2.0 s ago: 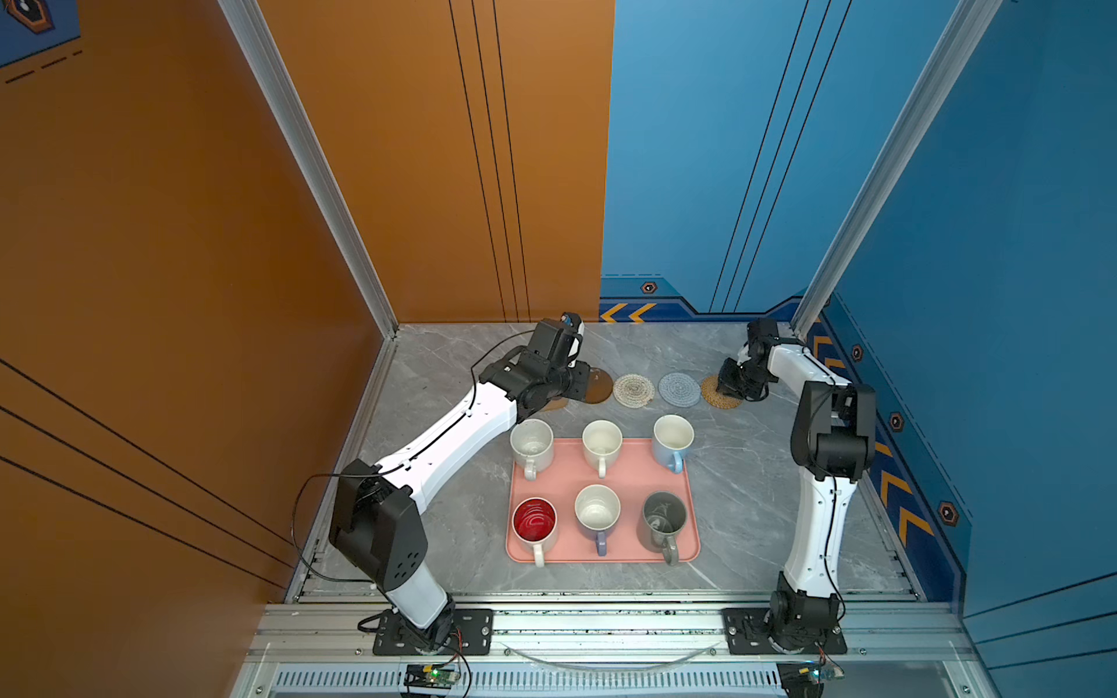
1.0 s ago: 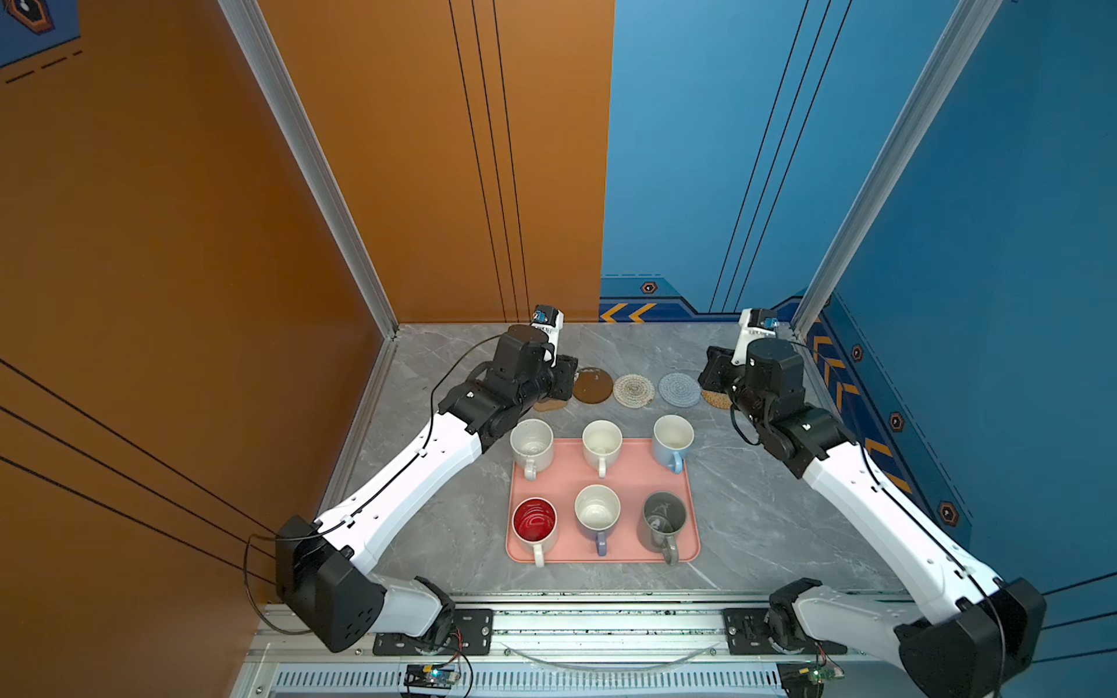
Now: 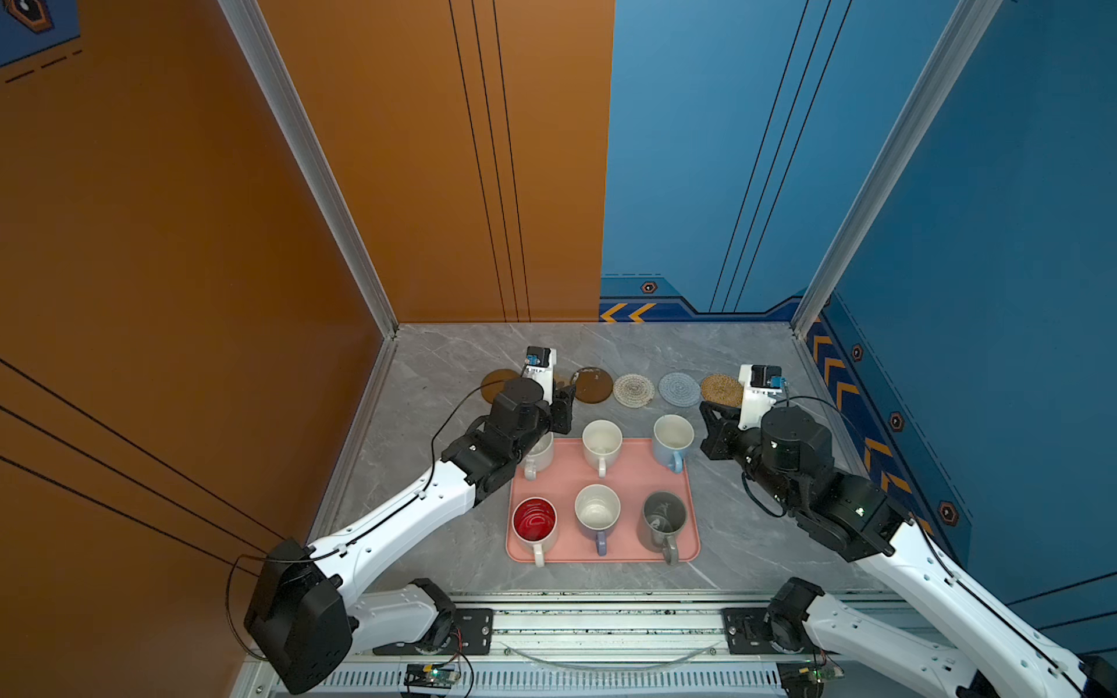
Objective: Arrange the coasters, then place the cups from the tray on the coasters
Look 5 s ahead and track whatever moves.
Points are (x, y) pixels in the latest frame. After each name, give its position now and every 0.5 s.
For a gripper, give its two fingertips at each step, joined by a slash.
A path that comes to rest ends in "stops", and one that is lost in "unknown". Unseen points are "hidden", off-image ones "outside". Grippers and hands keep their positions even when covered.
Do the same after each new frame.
robot's left gripper: (558, 386)/(576, 389) (552, 391)/(570, 394) (558, 375)/(573, 376) (572, 363)/(588, 362) (565, 367)/(585, 367) (561, 376)/(589, 380) (547, 379)/(579, 382) (537, 387)/(571, 390) stops
robot's right gripper: (703, 405)/(703, 405) (695, 421)/(698, 422) (670, 411)/(680, 413) (693, 404)/(709, 407) (674, 400)/(698, 405) (671, 403)/(698, 407) (669, 431)/(698, 432) (670, 448)/(701, 448) (673, 461)/(705, 462) (669, 456)/(693, 458) (669, 456)/(686, 458)

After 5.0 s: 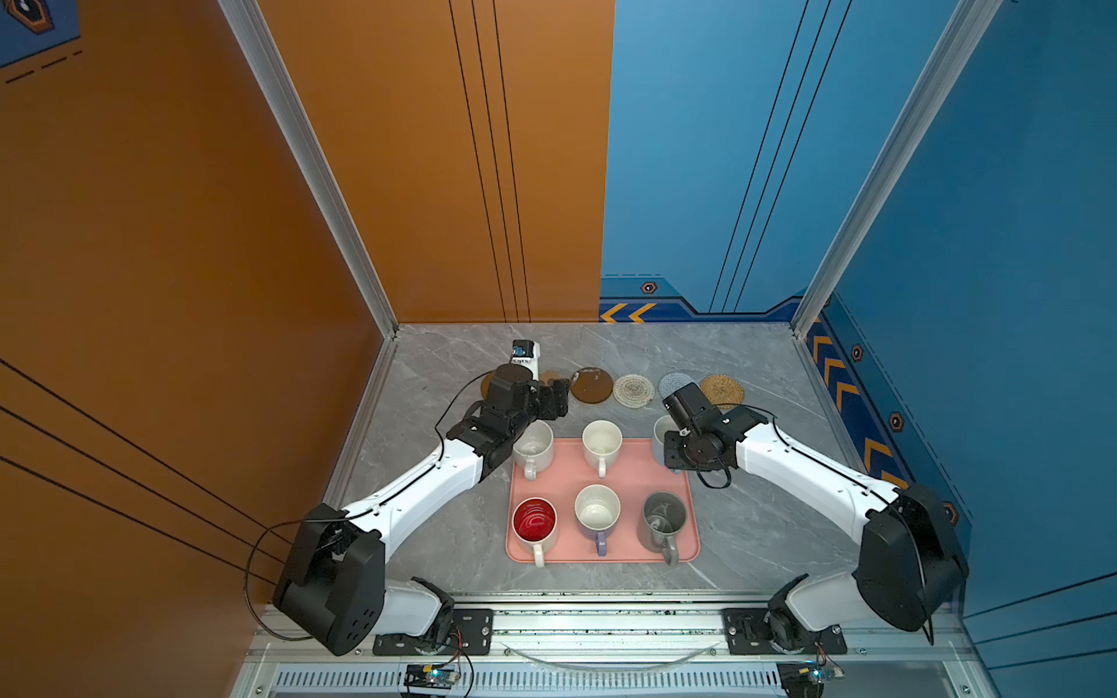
light blue mug: (672, 440) (672, 440) (673, 439) (674, 435) (685, 409) (709, 374) (725, 364) (727, 368) (730, 371) stops
robot's right gripper: (669, 456)/(686, 458) (668, 462)/(682, 462) (671, 465)/(676, 465) (671, 464)/(675, 464) (676, 442)/(680, 442) (707, 397)/(711, 397) (725, 387)/(730, 388) (726, 389)/(730, 390) stops

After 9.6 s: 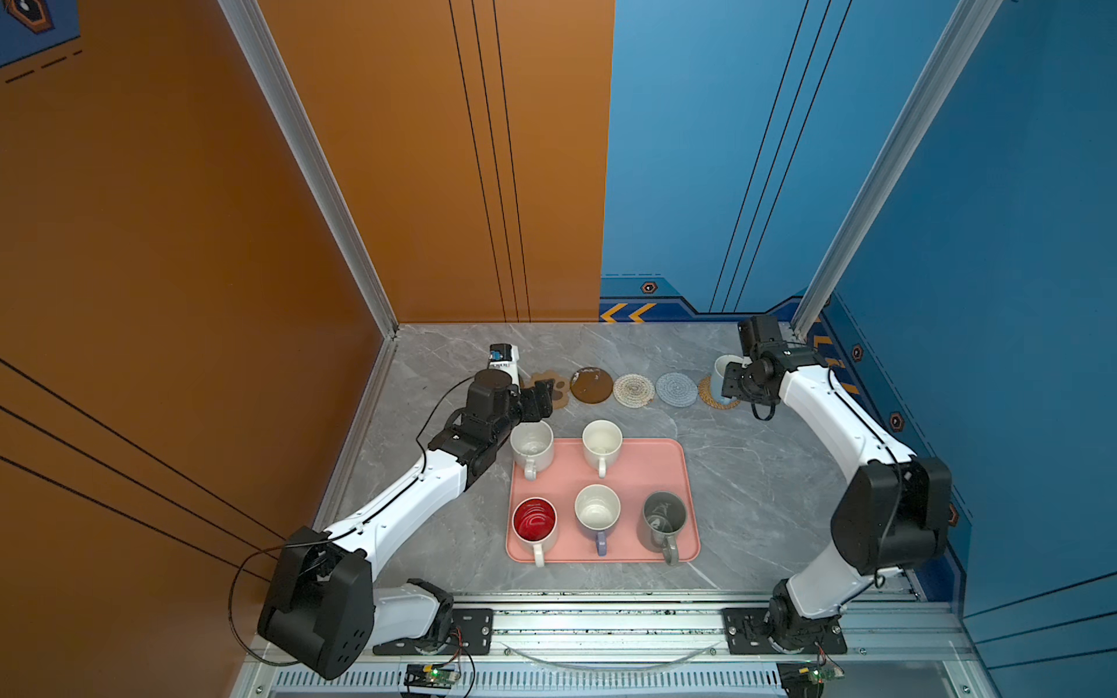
wide off-white mug: (532, 445) (532, 445) hidden hidden (532, 445) (532, 445) (532, 445) (532, 445) (531, 441) (524, 411) (508, 378)
robot's left gripper: (518, 385)/(551, 383) (524, 394)/(562, 400) (513, 452)/(552, 462) (506, 471)/(541, 480) (509, 470)/(538, 475) (514, 470)/(536, 472) (519, 469)/(538, 471) (527, 471)/(534, 471) (523, 471)/(531, 472) (517, 447)/(525, 447) (498, 407)/(506, 406)
robot's right gripper: (728, 387)/(754, 392) (682, 398)/(710, 406) (666, 405)/(692, 413) (664, 406)/(689, 414) (665, 407)/(690, 415) (665, 408)/(689, 417) (661, 409)/(685, 418) stops

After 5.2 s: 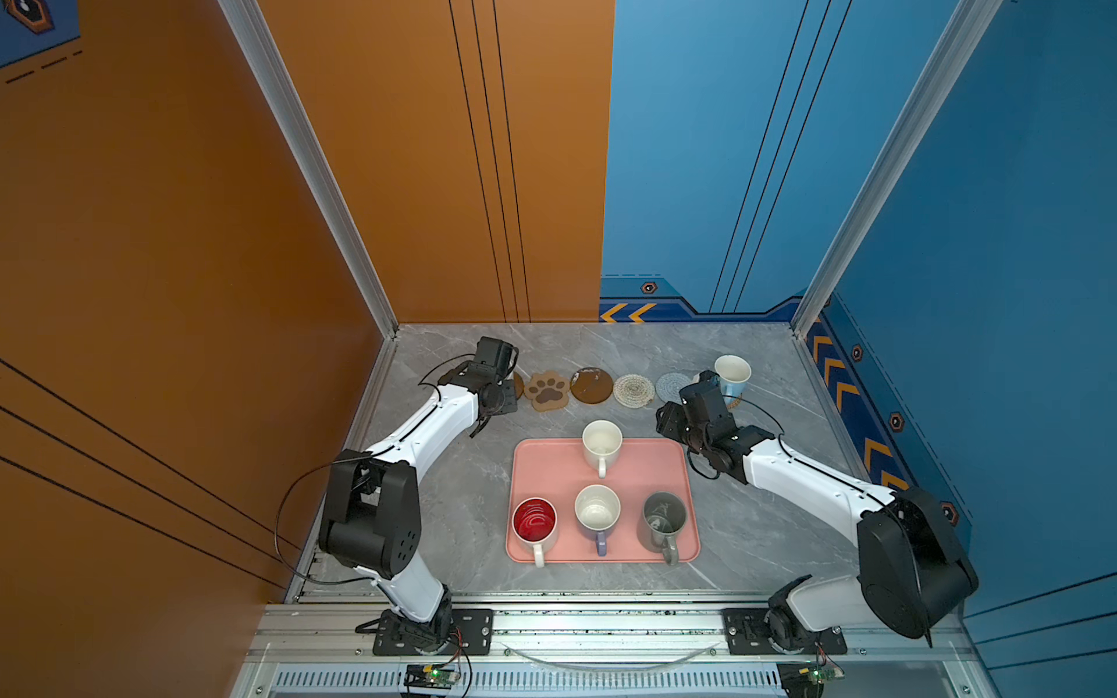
robot's left gripper: (492, 401)/(500, 400) (499, 390)/(506, 390) (500, 392)/(507, 392) (500, 391)/(507, 391) (502, 391)/(509, 390) (502, 391)/(508, 390) (500, 390)/(509, 389) (495, 388)/(511, 386) (487, 374)/(505, 370) (525, 384)/(546, 383) (545, 392)/(566, 394)
robot's right gripper: (660, 413)/(683, 422) (662, 413)/(685, 422) (664, 413)/(687, 422) (665, 415)/(688, 424) (666, 415)/(689, 424) (667, 416)/(691, 425) (667, 416)/(691, 425) (668, 413)/(691, 423) (669, 410)/(693, 419) (668, 413)/(693, 422) (680, 412)/(708, 417)

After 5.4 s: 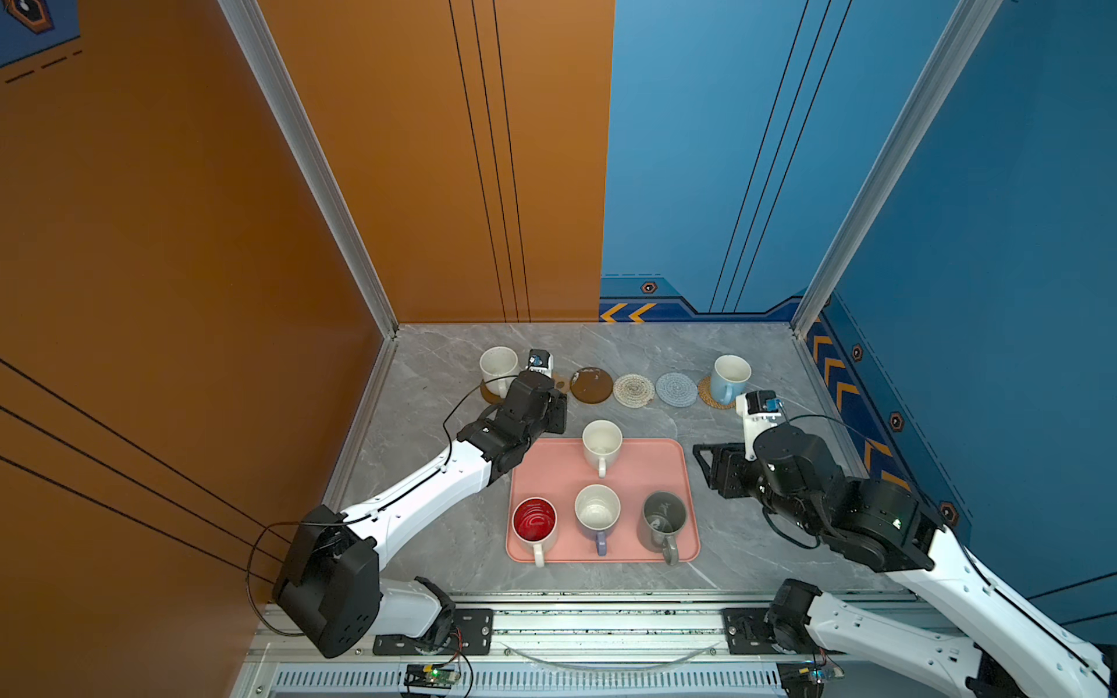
dark grey mug: (661, 522) (661, 522) (661, 522) (661, 522) (661, 522) (661, 522) (661, 522) (662, 521) (664, 517) (671, 498) (679, 454)
robot's right gripper: (696, 449)/(726, 448) (682, 509)/(711, 502) (676, 536)/(707, 528) (671, 546)/(702, 539) (661, 547)/(684, 542) (663, 543)/(683, 540) (659, 547)/(677, 543) (665, 548)/(672, 546) (668, 547)/(673, 546) (673, 533)/(678, 532) (682, 480)/(687, 479)

